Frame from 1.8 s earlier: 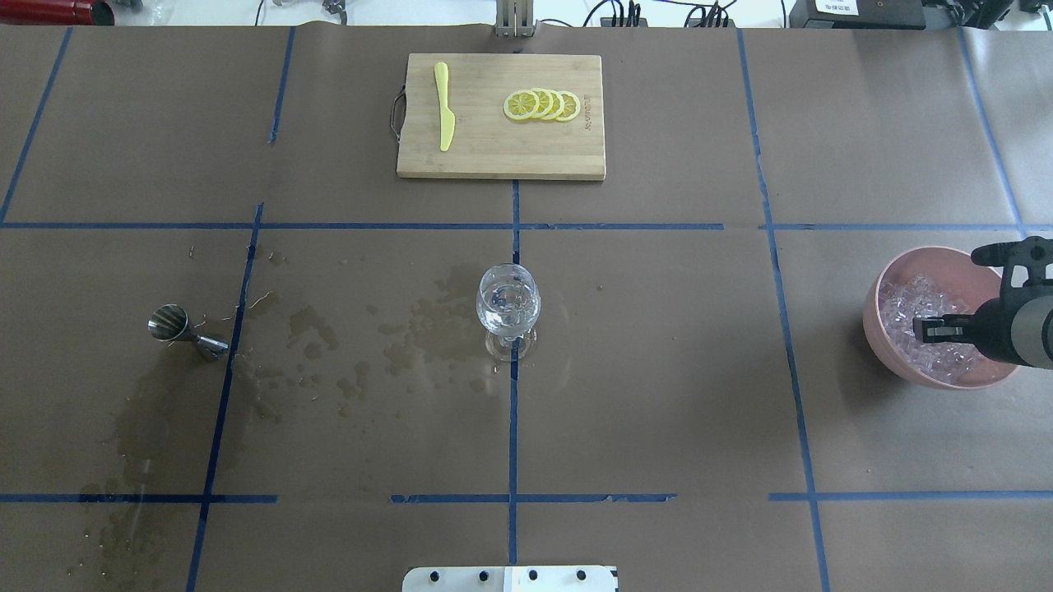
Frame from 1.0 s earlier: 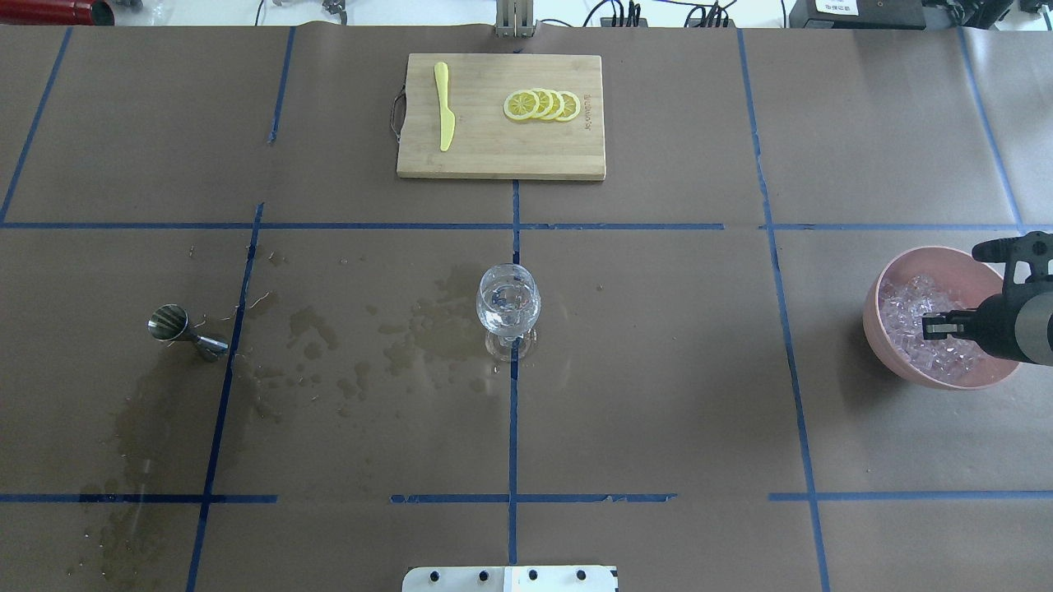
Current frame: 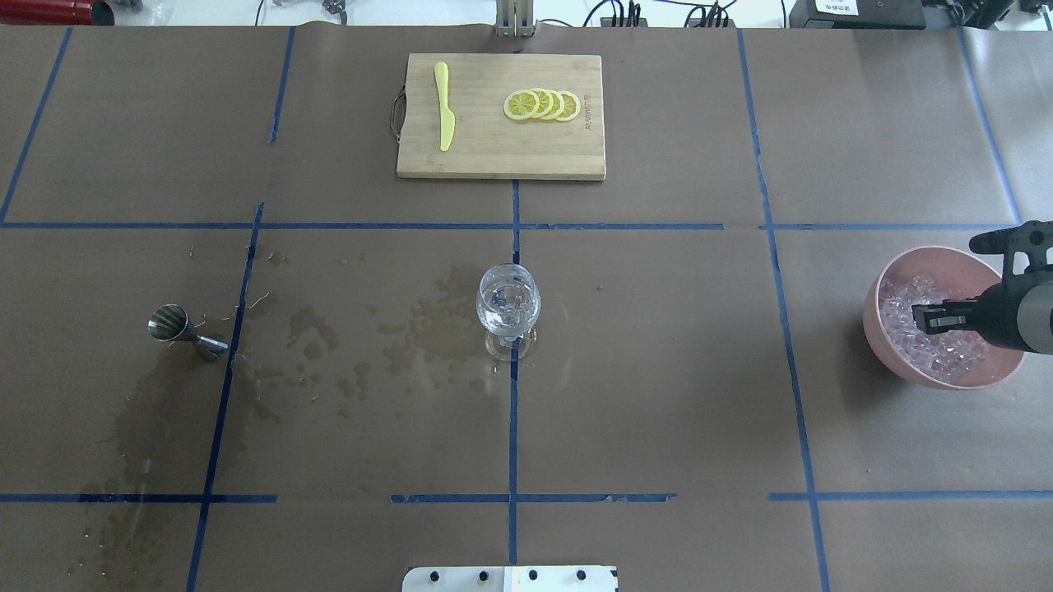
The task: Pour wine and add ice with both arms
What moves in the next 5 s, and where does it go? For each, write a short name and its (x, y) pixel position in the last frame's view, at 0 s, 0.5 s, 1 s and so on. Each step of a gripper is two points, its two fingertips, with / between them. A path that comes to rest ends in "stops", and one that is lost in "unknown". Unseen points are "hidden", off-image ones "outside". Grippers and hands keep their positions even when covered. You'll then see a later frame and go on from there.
clear ice cube: (915, 309) (915, 309) (915, 309) (915, 309) (915, 309) (915, 309) (915, 308) (929, 291) (906, 245) (809, 221) (638, 223)
robot's right gripper: (909, 313)/(938, 308) (902, 309)/(931, 304) (905, 310)/(933, 304) (904, 309)/(932, 303) (901, 306)/(929, 300) (905, 307)/(930, 302) (909, 306)/(922, 303) (924, 287)/(938, 284) (889, 222)/(902, 219) (756, 172)/(772, 172) (613, 207)/(631, 208)

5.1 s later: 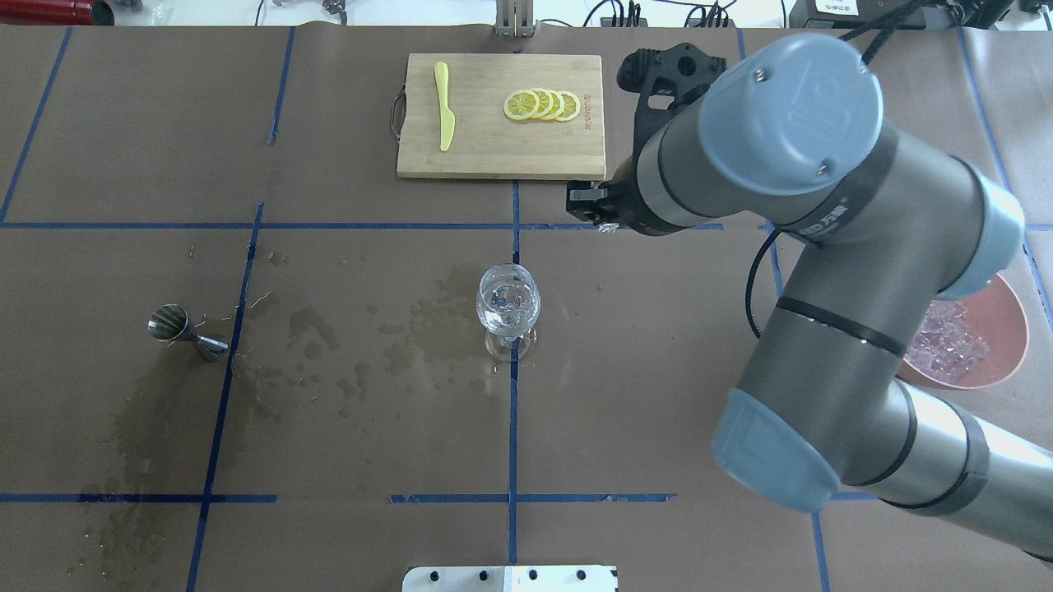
clear ice cube: (607, 224) (551, 245) hidden hidden hidden (508, 299) stops
robot's right gripper: (592, 217)/(610, 218) (518, 254)/(536, 255) (498, 277)/(516, 278) (484, 278)/(512, 278) (475, 274)/(534, 275) (570, 235)/(651, 229) (777, 220)/(855, 199) (1004, 236)/outside outside outside outside

